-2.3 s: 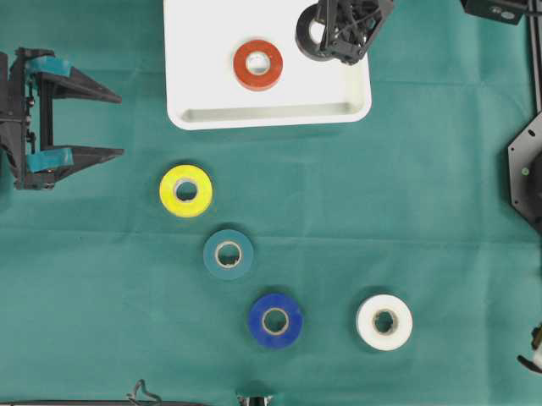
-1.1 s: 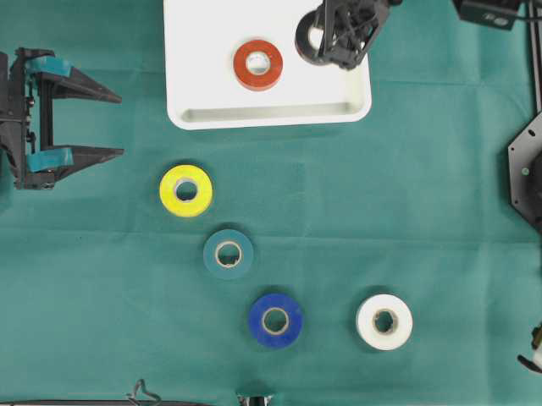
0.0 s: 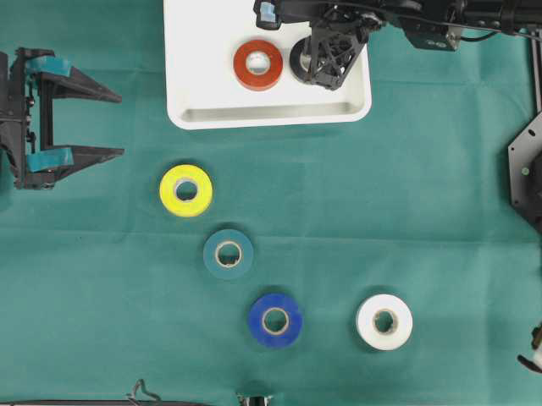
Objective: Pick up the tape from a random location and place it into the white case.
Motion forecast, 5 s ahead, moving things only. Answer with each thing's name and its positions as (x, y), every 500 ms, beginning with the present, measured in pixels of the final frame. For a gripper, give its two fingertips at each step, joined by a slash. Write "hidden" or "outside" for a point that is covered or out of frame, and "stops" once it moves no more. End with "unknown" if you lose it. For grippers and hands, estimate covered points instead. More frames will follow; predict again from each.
robot's left gripper: (121, 97)/(123, 159) (121, 97)/(123, 159) (121, 97)/(123, 159) (121, 97)/(123, 159) (121, 97)/(123, 159) (121, 97)/(123, 159) (121, 98)/(122, 160) (120, 98)/(122, 160) (120, 99)/(122, 160) (119, 100)/(121, 160) (123, 138)/(114, 201)
robot's right gripper: (307, 53)/(312, 37) (307, 53)/(312, 37) (304, 64)/(320, 16) (325, 36)/outside (325, 35)/outside (296, 145)/(299, 85) (304, 156)/(305, 95) (358, 154)/(361, 90) (387, 166)/(387, 107) (390, 172)/(390, 116) (390, 172)/(390, 116)

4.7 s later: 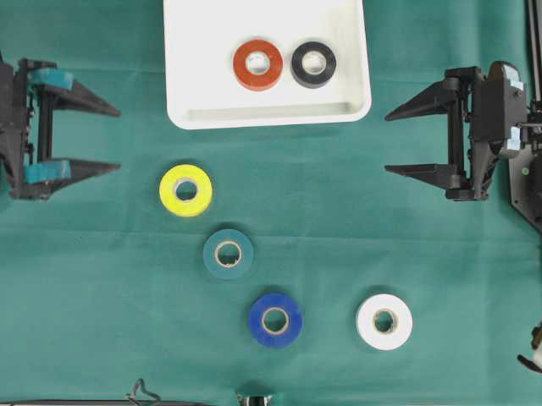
robot's left gripper: (121, 111)/(120, 172) (122, 163)/(106, 226) (119, 191)/(96, 251) (132, 197)/(109, 258) (216, 233)/(193, 296) (289, 259)/(266, 325) (320, 273)/(297, 340) (319, 282)/(296, 345) (313, 285)/(289, 347) stops

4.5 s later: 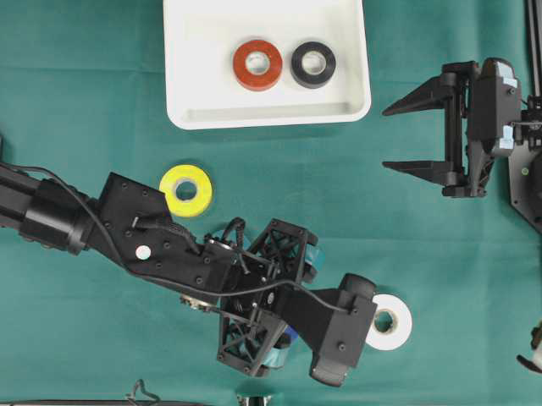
blue tape roll: (275, 321) (275, 321) (275, 321) (275, 321) (274, 320) (272, 321) (264, 324) (256, 328) (251, 332) (247, 335) (247, 335)
robot's left gripper: (312, 285)/(288, 346) (313, 285)/(290, 345) (305, 284)/(283, 337) (298, 284)/(277, 333) (290, 304)/(284, 315) (287, 304)/(282, 315) (281, 305)/(275, 318) (273, 302)/(266, 316) (276, 306)/(269, 322) (273, 311)/(265, 328) (273, 312)/(265, 328)

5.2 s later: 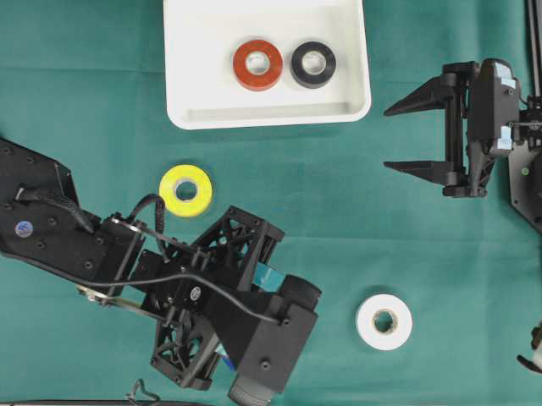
blue tape roll: (247, 335) (229, 332) (201, 336) (197, 318) (214, 232) (220, 126) (221, 67) (219, 67) (217, 69) (215, 71) (215, 78)
robot's left gripper: (273, 312)/(265, 328) (260, 309)/(252, 325) (205, 309)/(196, 324) (209, 300)/(200, 316) (229, 213)/(224, 229) (224, 99)/(224, 114) (221, 36)/(224, 50) (219, 38)/(221, 52) (217, 40)/(220, 54) (214, 41)/(216, 55) (213, 59)/(216, 72)

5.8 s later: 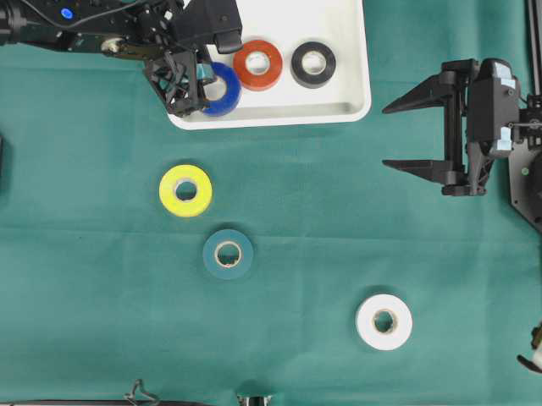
robot's left gripper: (214, 64)/(217, 76) (209, 42)/(222, 95) (207, 39)/(220, 92) (205, 19)/(219, 77) (233, 86)/(237, 147) (243, 130)/(242, 192) (235, 122)/(234, 185) (206, 110)/(204, 177) (168, 97)/(164, 168) (153, 104)/(147, 176) (151, 112)/(143, 183)
robot's right gripper: (387, 167)/(388, 109) (387, 167)/(388, 109) (388, 167)/(389, 109) (387, 165)/(389, 107) (387, 165)/(388, 107) (387, 165)/(388, 107) (387, 162)/(389, 103) (410, 149)/(412, 87) (420, 145)/(423, 83) (426, 147)/(428, 84) (423, 150)/(425, 87)

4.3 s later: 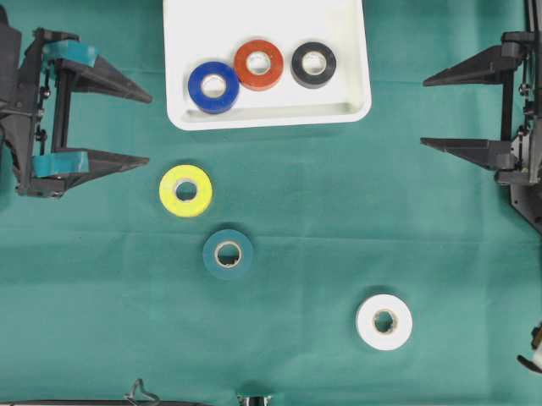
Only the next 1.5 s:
robot's left gripper: (153, 97)/(148, 169) (152, 111)/(144, 183) stops

